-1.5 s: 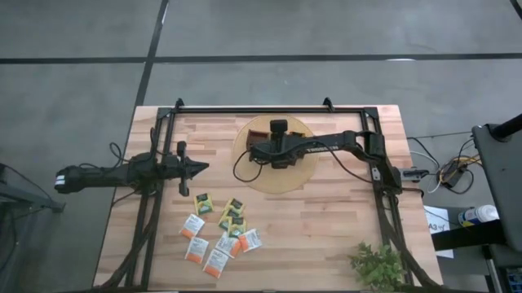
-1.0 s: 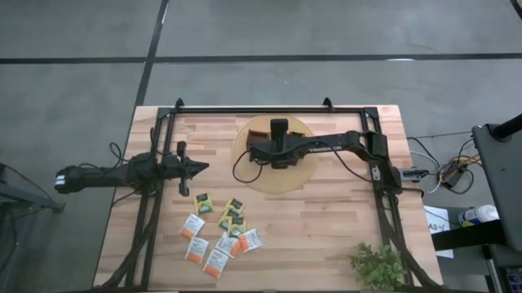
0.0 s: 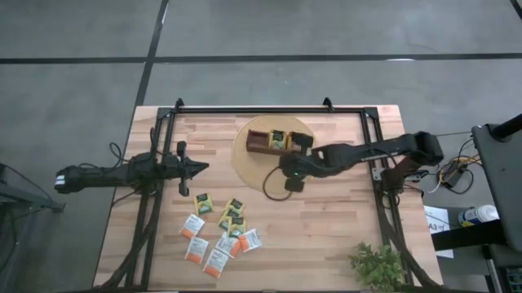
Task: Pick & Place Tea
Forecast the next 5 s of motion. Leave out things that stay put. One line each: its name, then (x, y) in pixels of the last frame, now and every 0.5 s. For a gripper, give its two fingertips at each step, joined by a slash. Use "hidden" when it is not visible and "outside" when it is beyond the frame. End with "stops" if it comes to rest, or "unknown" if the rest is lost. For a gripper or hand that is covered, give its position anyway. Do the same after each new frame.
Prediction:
robot's left gripper: (209, 166)/(209, 166) (209, 166)/(209, 166) (209, 166)/(209, 166) (209, 166)/(209, 166) (209, 166)/(209, 166) (209, 166)/(209, 166) (209, 166)/(209, 166) (209, 166)/(209, 166) (209, 166)/(209, 166) (206, 163)/(206, 163) (171, 146)/(171, 146)
robot's right gripper: (286, 160)/(286, 160) (299, 176)/(299, 176) (315, 174)/(315, 174) (325, 175)/(325, 175) (327, 175)/(327, 175) (329, 182)/(329, 181) stops

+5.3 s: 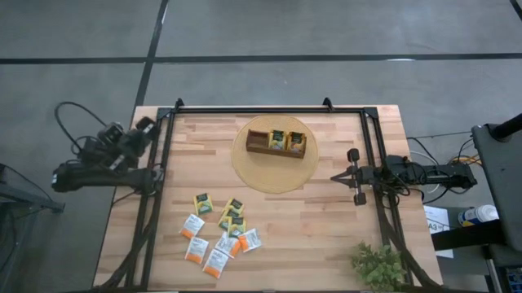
robot's left gripper: (149, 131)/(149, 131) (176, 130)/(176, 130) (188, 131)/(185, 137) (197, 138)/(194, 153) (194, 156)/(193, 169) (189, 162)/(191, 174) (189, 171)/(191, 182) (193, 183)/(196, 193) (197, 184)/(199, 195) (201, 188)/(203, 200) (203, 192)/(205, 203)

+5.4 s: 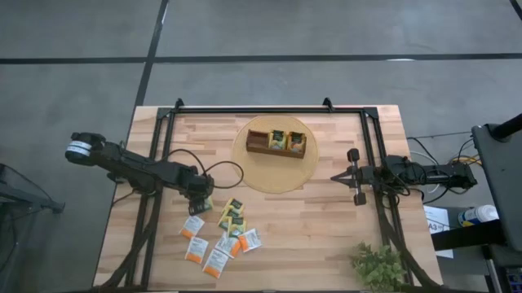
green and yellow tea bag: (203, 203) (204, 203) (211, 194) (228, 173) (249, 164) (265, 151) (277, 144) stops
robot's left gripper: (204, 194)/(205, 203) (205, 199)/(205, 200) (212, 185)/(212, 185) (227, 165)/(227, 165) (248, 155)/(248, 155) (264, 142)/(264, 142) (273, 133)/(273, 133) (274, 129)/(274, 129) stops

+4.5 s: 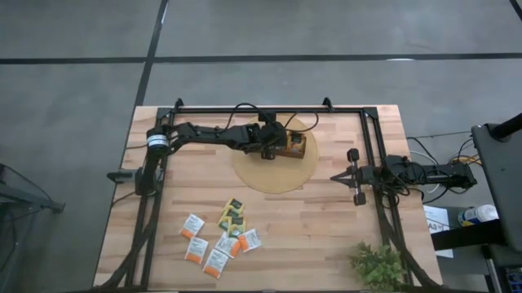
robot's left gripper: (276, 129)/(276, 129) (275, 128)/(275, 128) (274, 126)/(275, 130) (270, 125)/(270, 129) (263, 150)/(263, 150) (245, 188)/(244, 189) (234, 193)/(230, 202) (237, 197)/(232, 206) (241, 199)/(236, 208) (242, 198)/(237, 207) (240, 202)/(240, 202)

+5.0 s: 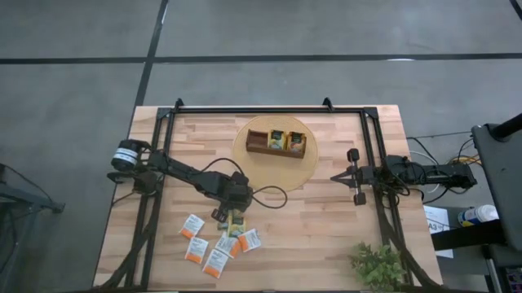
green and yellow tea bag: (235, 210) (248, 186) (260, 163) hidden hidden hidden hidden hidden hidden hidden hidden
robot's left gripper: (240, 202)/(240, 202) (251, 174)/(251, 174) (262, 151)/(262, 151) (269, 135)/(269, 135) (277, 131)/(277, 131) (278, 128)/(278, 128) (278, 130)/(278, 130) stops

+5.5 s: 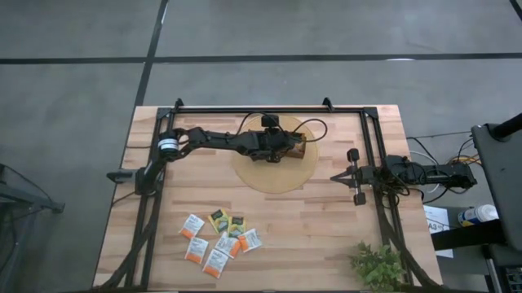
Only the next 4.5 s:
robot's left gripper: (277, 130)/(277, 133) (276, 127)/(276, 133) (274, 123)/(275, 132) (280, 139)/(280, 142) (279, 138)/(279, 138) stops

